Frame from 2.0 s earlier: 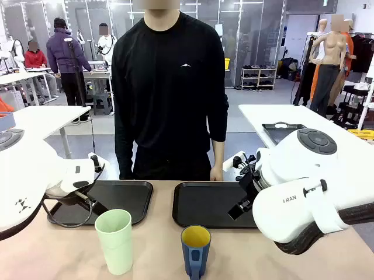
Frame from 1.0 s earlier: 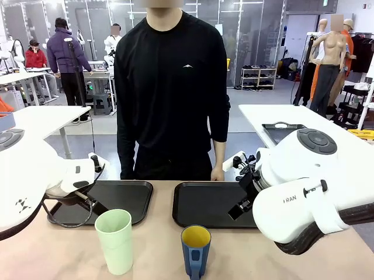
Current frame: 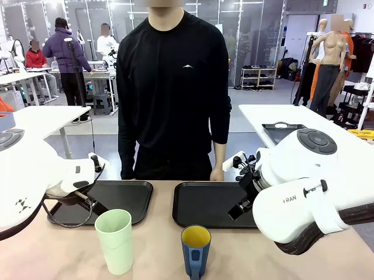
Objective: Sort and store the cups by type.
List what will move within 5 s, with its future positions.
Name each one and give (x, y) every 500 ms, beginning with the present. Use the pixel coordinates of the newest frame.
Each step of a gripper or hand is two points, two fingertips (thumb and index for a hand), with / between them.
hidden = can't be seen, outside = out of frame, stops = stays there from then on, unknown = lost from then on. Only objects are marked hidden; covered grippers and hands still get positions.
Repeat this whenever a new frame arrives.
robot's left gripper: (106, 216)/(88, 203) (104, 212)/(85, 200) (98, 185)/(77, 173) (91, 166)/(70, 152) (91, 166)/(69, 151) (75, 179)/(54, 167) (60, 199)/(39, 190) (61, 197)/(40, 189) stops
robot's right gripper: (252, 201)/(233, 216) (253, 199)/(234, 214) (261, 167)/(237, 182) (273, 144)/(245, 161) (274, 142)/(246, 160) (286, 155)/(260, 169) (294, 174)/(270, 185) (292, 177)/(268, 186) stops

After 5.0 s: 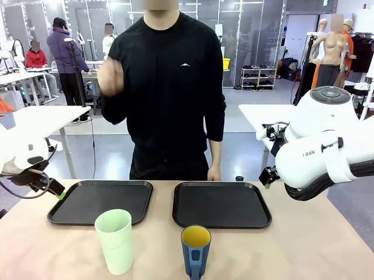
hand on the left: (119, 67)/(110, 59) (125, 101)/(113, 103) (131, 135)/(116, 146) (137, 169)/(119, 190) (138, 170)/(120, 192) (139, 171)/(121, 192) (139, 170)/(121, 191) stops
robot's left gripper: (62, 197)/(41, 189) (62, 197)/(41, 189) (62, 197)/(41, 189) (62, 197)/(41, 189) (62, 197)/(41, 189) (50, 200)/(30, 190) (23, 213)/(10, 198) (22, 220)/(15, 202) (23, 220)/(15, 202) (18, 224)/(13, 205) (2, 234)/(4, 212)

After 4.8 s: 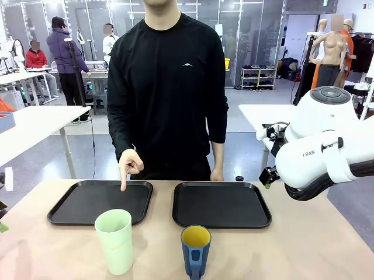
robot's left gripper: (5, 229)/(5, 208) (2, 242)/(9, 218) (4, 252)/(14, 226) (21, 250)/(31, 226) (21, 251)/(34, 229) (26, 249)/(41, 226) (34, 234)/(51, 211) (35, 233)/(52, 210) (38, 232)/(54, 209) (64, 215)/(77, 193) (83, 221)/(96, 199)

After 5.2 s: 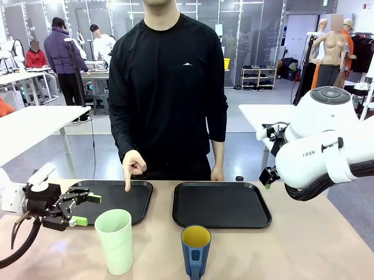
light green plastic cup: (115, 241) (115, 241) (115, 241) (115, 241) (116, 241) (116, 242) (117, 242) (117, 243) (117, 244) (117, 244) (103, 233)
hand on the left: (144, 170)/(127, 191) (144, 169)/(127, 189) (144, 168)/(128, 187) (145, 167)/(129, 187) (146, 168)/(130, 187) (146, 168)/(130, 188) (147, 169)/(131, 188) (140, 162)/(135, 168) (131, 181)/(129, 187) stops
robot's left gripper: (87, 222)/(100, 200) (86, 222)/(99, 200) (97, 222)/(114, 200) (89, 238)/(111, 217) (93, 242)/(116, 221) (98, 245)/(122, 224) (104, 247)/(128, 226) (109, 253)/(134, 231) (111, 255)/(135, 235) (119, 252)/(132, 241) (105, 255)/(129, 234)

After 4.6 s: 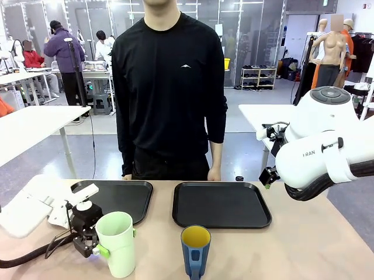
light green plastic cup: (117, 244) (100, 230) (85, 217) (80, 212) (80, 212) (80, 212) (80, 212) (80, 212) (80, 212) (90, 207) (106, 198)
hand on the right: (209, 183)/(212, 190) (209, 183)/(213, 190) (210, 183)/(213, 190) (210, 183)/(213, 190) (209, 183)/(213, 189) (205, 181)/(209, 187) (192, 173)/(200, 178) (193, 164)/(207, 183) (192, 157)/(207, 179) (191, 156)/(205, 178) (191, 158)/(203, 180)
robot's left gripper: (117, 252)/(132, 239) (101, 254)/(125, 234) (78, 227)/(102, 206) (75, 224)/(98, 202) (76, 224)/(98, 202) (76, 224)/(98, 202) (76, 224)/(98, 202) (76, 224)/(98, 202) (76, 224)/(98, 202) (76, 224)/(98, 202) (99, 212)/(117, 192)

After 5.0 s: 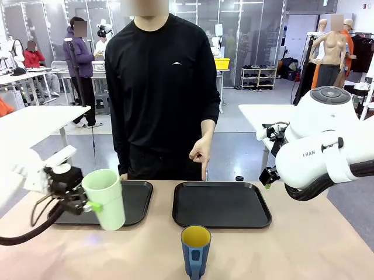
light green plastic cup: (106, 198) (121, 192) (136, 185) (155, 179) (185, 175) (204, 178) (209, 182) (212, 185) stops
hand on the right: (191, 158)/(203, 180) (194, 157)/(206, 178) (197, 155)/(210, 176) stops
robot's left gripper: (99, 212)/(117, 192) (139, 193)/(153, 175) (138, 192)/(152, 175) (155, 187)/(165, 169) (190, 182)/(195, 166) (209, 183)/(212, 168) (215, 187)/(216, 173) (219, 189)/(219, 176) (219, 191)/(219, 178) (218, 192)/(217, 178) (216, 191)/(215, 178)

